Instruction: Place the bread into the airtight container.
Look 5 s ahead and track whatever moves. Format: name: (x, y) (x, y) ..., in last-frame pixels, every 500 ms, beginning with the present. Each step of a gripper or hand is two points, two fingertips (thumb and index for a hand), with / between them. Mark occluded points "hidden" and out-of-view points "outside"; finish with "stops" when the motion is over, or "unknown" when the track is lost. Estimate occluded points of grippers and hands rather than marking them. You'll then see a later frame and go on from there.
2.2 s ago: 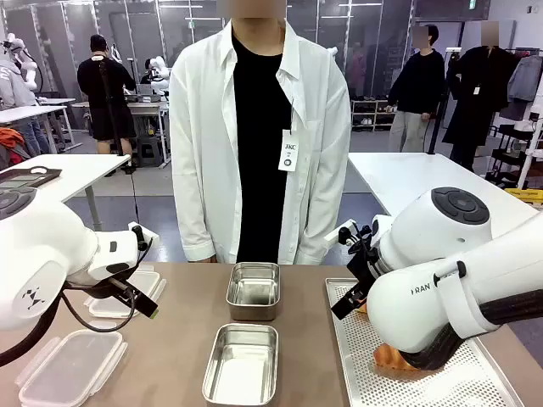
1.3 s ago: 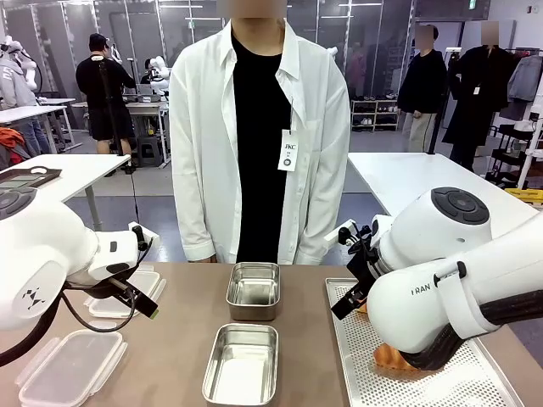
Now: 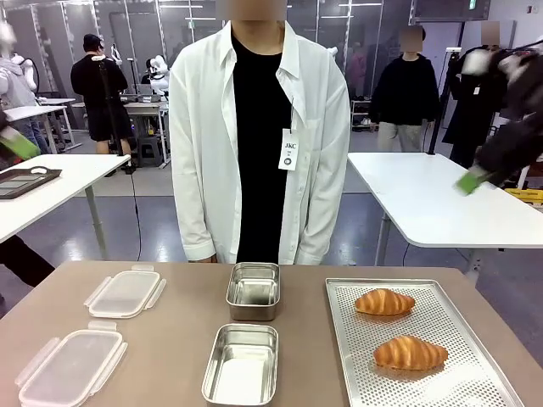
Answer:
robot's left gripper: (46, 166)/(32, 167) outside outside stops
robot's right gripper: (484, 187)/(456, 192) outside outside outside outside (519, 183)/outside (453, 248)/(477, 293) (445, 264)/(465, 305) (445, 262)/(466, 305) (429, 288)/(447, 327) (417, 309)/(432, 346)

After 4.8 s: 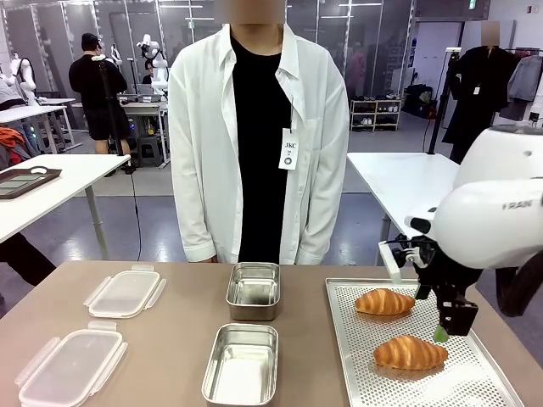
large croissant: (411, 353) (411, 353) (411, 353) (411, 353) (409, 350) (407, 341) (390, 314) (333, 319) (283, 331) (275, 331) (271, 338)
robot's right gripper: (421, 302)/(437, 340) (412, 317)/(427, 353) (412, 327)/(425, 362) (411, 332)/(423, 366) (406, 341)/(414, 364) (406, 337)/(411, 352) (395, 307)/(397, 318) (338, 315)/(336, 327) (287, 327)/(283, 340) (279, 329)/(274, 341) (278, 331)/(273, 343)

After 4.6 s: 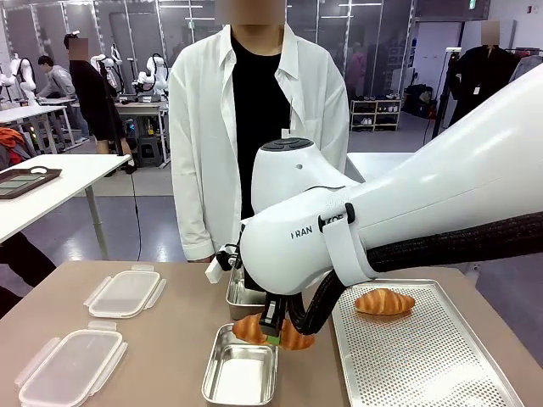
large croissant: (273, 332) (270, 339) (267, 347) (264, 355) (253, 361) (251, 368) stops
hand on the left: (216, 270)/(208, 282) (215, 270)/(207, 282) (214, 270)/(206, 282) (213, 270)/(205, 282) (213, 270)/(205, 282) (213, 269)/(206, 281) (216, 268)/(208, 280) (219, 268)/(211, 280) (223, 266)/(215, 278) (216, 261)/(207, 272) (201, 255)/(191, 264)
robot's right gripper: (279, 328)/(274, 341) (278, 332)/(272, 344) (272, 337)/(259, 344) (269, 349)/(253, 351) (270, 359)/(231, 360) (267, 358)/(226, 357) (263, 359)/(230, 359) (262, 359)/(231, 359) (262, 359)/(231, 359) (276, 345)/(244, 345) (367, 285)/(334, 288)

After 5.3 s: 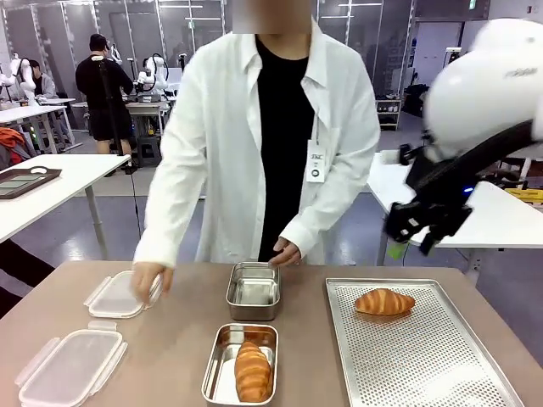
clear plastic lid: (72, 367) (117, 359) (230, 338) (241, 362) stops
hand on the left: (165, 293)/(145, 305) (149, 342)/(128, 352) (204, 313)/(182, 332) (219, 343)/(196, 356) (216, 348)/(205, 365) (231, 384)/(217, 391) (204, 315)/(192, 328) (184, 264)/(177, 278) (181, 263)/(176, 272) (255, 257)/(248, 268) (243, 261)/(236, 271)
hand on the right: (275, 248)/(270, 264) (270, 295)/(269, 316) (265, 323)/(281, 349) (271, 345)/(291, 367) (272, 346)/(281, 367) (254, 340)/(257, 363) (249, 296)/(245, 322) (292, 253)/(289, 268) (327, 247)/(327, 253) (289, 260)/(294, 270) (337, 271)/(342, 281)
robot's right gripper: (421, 255)/(392, 257) (427, 260)/(407, 262) (414, 269)/(396, 269) outside/(528, 256) outside outside outside outside/(532, 262) (468, 243)/(450, 261) (421, 261)/(431, 291) (414, 268)/(427, 297)

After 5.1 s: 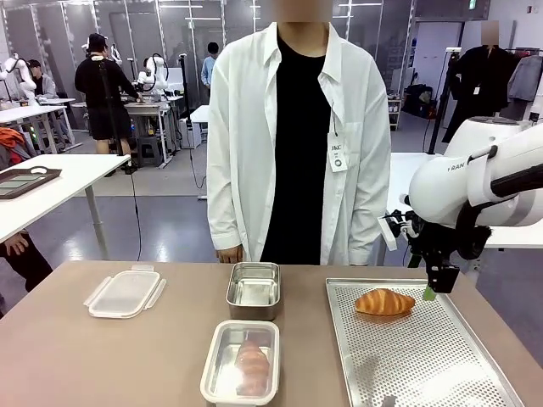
small croissant: (384, 302) (384, 302) (384, 302) (384, 302) (384, 302) (384, 302) (384, 302) (380, 276) (349, 263) (291, 262) (271, 263)
hand on the left: (240, 262)/(234, 272) (221, 265)/(215, 276) (196, 269)/(190, 279) (212, 268)/(204, 279) (220, 267)/(212, 278) stops
hand on the right: (347, 273)/(352, 283) (316, 275)/(321, 285) (305, 275)/(310, 285) (310, 275)/(315, 285) stops
robot's right gripper: (413, 269)/(427, 298) (409, 272)/(423, 301) (389, 275)/(401, 302) (381, 276)/(392, 301) (381, 289)/(389, 311) (381, 298)/(386, 316) (382, 304)/(384, 312) (378, 281)/(379, 289) (345, 266)/(343, 274) (284, 267)/(279, 275) (276, 265)/(271, 272)

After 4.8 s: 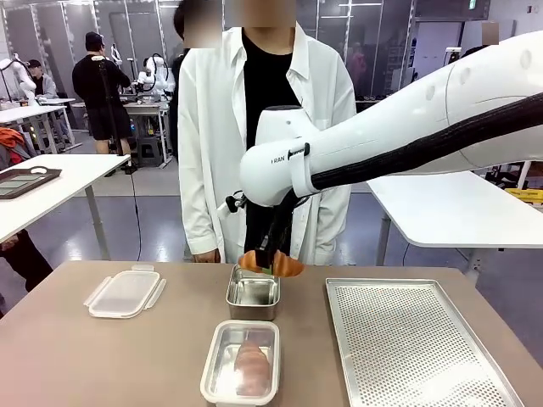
small croissant: (271, 263) (272, 262) (272, 263) (263, 268) (257, 276) (257, 281) (256, 285) (253, 291) stops
hand on the left: (219, 265)/(211, 276) (218, 265)/(210, 276) (217, 265)/(210, 276) (217, 265)/(210, 276) (217, 265)/(210, 276) (217, 265)/(210, 276) (217, 264)/(209, 275) (215, 264)/(207, 275) (213, 264)/(205, 275) (210, 264)/(202, 275) (204, 264)/(198, 275)
hand on the right: (312, 274)/(317, 284) (311, 274)/(316, 284) (311, 274)/(316, 284) (311, 274)/(316, 284) (311, 274)/(316, 284) (311, 274)/(316, 284) (310, 274)/(315, 284) (308, 272)/(313, 283) (304, 272)/(309, 282) (301, 271)/(306, 282) (297, 272)/(302, 282)
robot's right gripper: (272, 267)/(267, 274) (274, 266)/(269, 273) (273, 266)/(267, 273) (261, 263)/(249, 264) (260, 278)/(248, 277) (268, 285)/(241, 282) (271, 281)/(239, 277) (272, 281)/(239, 277) (272, 281)/(239, 277) (272, 281)/(239, 277) (275, 275)/(242, 273)

